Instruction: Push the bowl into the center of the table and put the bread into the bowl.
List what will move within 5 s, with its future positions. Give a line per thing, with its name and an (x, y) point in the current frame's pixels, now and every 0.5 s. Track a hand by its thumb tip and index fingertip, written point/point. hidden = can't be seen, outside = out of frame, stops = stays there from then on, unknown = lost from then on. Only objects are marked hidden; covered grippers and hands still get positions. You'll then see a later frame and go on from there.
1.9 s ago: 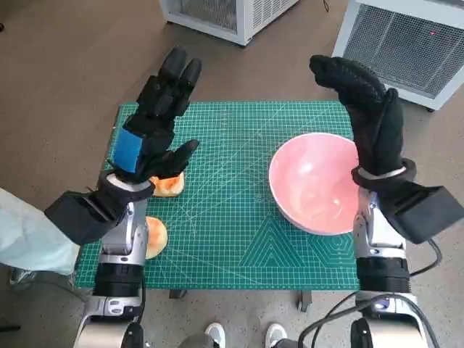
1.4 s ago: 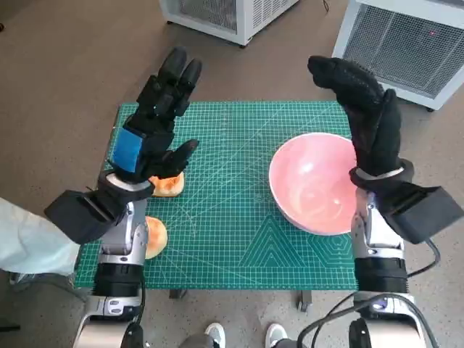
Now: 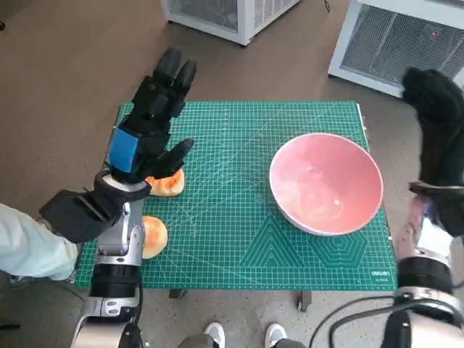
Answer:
pink bowl: (325, 184) (325, 184) (325, 184) (321, 181) (306, 176) (280, 175) (259, 176) (249, 176) stops
left robot hand: (191, 141)/(192, 63) (189, 142)/(191, 66) (186, 142)/(188, 67) (180, 144)/(181, 69) (168, 149)/(166, 74) (155, 155)/(149, 77) (146, 160)/(135, 81) (144, 159)/(127, 82) (149, 157)/(133, 83) (170, 146)/(160, 71) (193, 134)/(185, 51)
right robot hand: (463, 94)/(410, 73) (463, 121)/(425, 101) (450, 135)/(415, 124) (424, 140)/(390, 132) (403, 136)/(369, 128) (381, 127)/(346, 118) (357, 121)/(322, 114) (349, 112)/(314, 106) (364, 97)/(328, 91) (381, 69)/(336, 54) (381, 67)/(306, 46)

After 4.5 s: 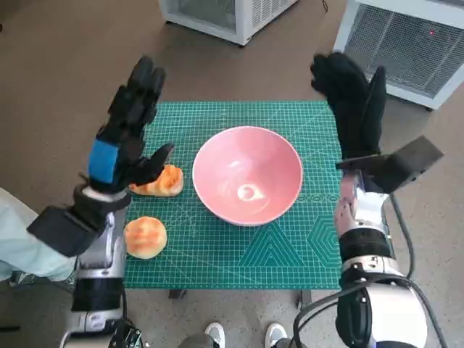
oblong ridged bread: (157, 180) (157, 180) (157, 180) (157, 180) (157, 180) (157, 180) (157, 180) (157, 180) (157, 178) (157, 175) (161, 148)
left robot hand: (170, 146)/(160, 71) (193, 134)/(185, 51) (211, 131)/(211, 41) (215, 128)/(215, 34) (174, 146)/(174, 59) (132, 164)/(133, 84) (143, 185)/(152, 120) (156, 195)/(166, 142) (159, 195)/(169, 150) (158, 192)/(169, 154) (159, 167)/(173, 127)
right robot hand: (381, 69)/(336, 54) (381, 67)/(306, 46) (394, 73)/(309, 47) (395, 74)/(309, 46) (394, 74)/(310, 47) (393, 73)/(310, 47) (379, 75)/(299, 52) (376, 76)/(297, 53) (377, 75)/(296, 53) (379, 75)/(297, 52) (381, 75)/(298, 52)

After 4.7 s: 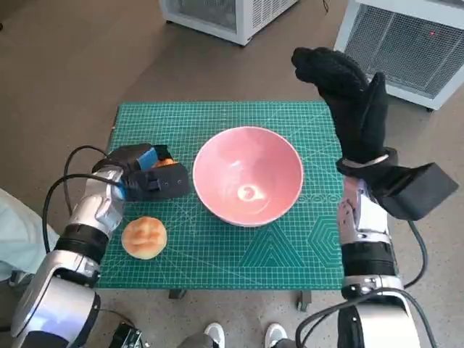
oblong ridged bread: (157, 173) (163, 131) (195, 127) (244, 149) (246, 168) (252, 183) stops
left robot hand: (158, 191)/(169, 155) (160, 152)/(176, 108) (188, 147)/(209, 103) (232, 166)/(261, 127) (235, 183)/(264, 148) (238, 189)/(276, 144) (210, 191)/(255, 134) (153, 206)/(198, 142) (110, 235)/(141, 162) (109, 255)/(142, 183) (124, 256)/(153, 188)
right robot hand: (380, 75)/(297, 52) (382, 75)/(299, 51) (385, 77)/(302, 52) (388, 80)/(304, 54) (393, 85)/(311, 58) (397, 85)/(315, 57) (385, 91)/(306, 63) (379, 92)/(301, 66) (382, 82)/(301, 56) (374, 82)/(294, 59) (368, 80)/(289, 58)

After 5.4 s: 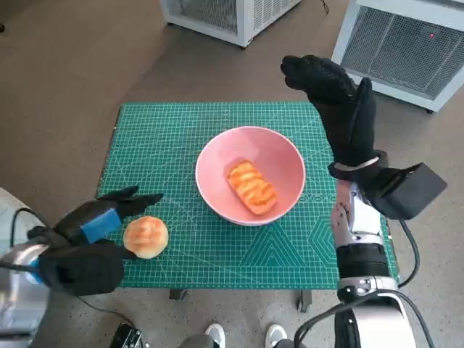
round bread bun: (145, 237) (145, 237) (145, 237) (149, 217) (157, 183) (205, 144) (251, 141) (254, 159) (259, 167) (265, 168) (270, 169)
left robot hand: (135, 256)/(161, 196) (140, 257)/(169, 206) (139, 255)/(165, 216) (140, 234)/(168, 198) (145, 201)/(174, 162) (194, 164)/(225, 123) (240, 157)/(274, 123) (239, 170)/(278, 133) (235, 161)/(266, 109) (227, 137)/(242, 63) (219, 118)/(221, 27)
right robot hand: (366, 80)/(287, 60) (370, 78)/(290, 58) (372, 77)/(291, 56) (373, 76)/(291, 56) (373, 76)/(291, 56) (376, 77)/(294, 56) (384, 79)/(302, 55) (390, 82)/(307, 57) (393, 83)/(310, 57) (395, 82)/(312, 55) (398, 81)/(314, 53)

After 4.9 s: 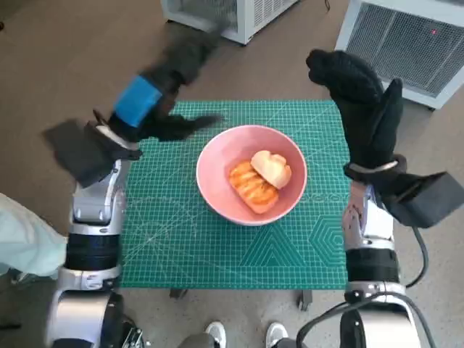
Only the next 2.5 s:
left robot hand: (220, 118)/(223, 26) (213, 119)/(213, 29) (206, 119)/(203, 33) (202, 120)/(195, 36) (206, 119)/(200, 37) (209, 119)/(203, 38)
right robot hand: (397, 81)/(314, 54) (402, 78)/(316, 49) (407, 75)/(318, 43) (411, 73)/(320, 39) stops

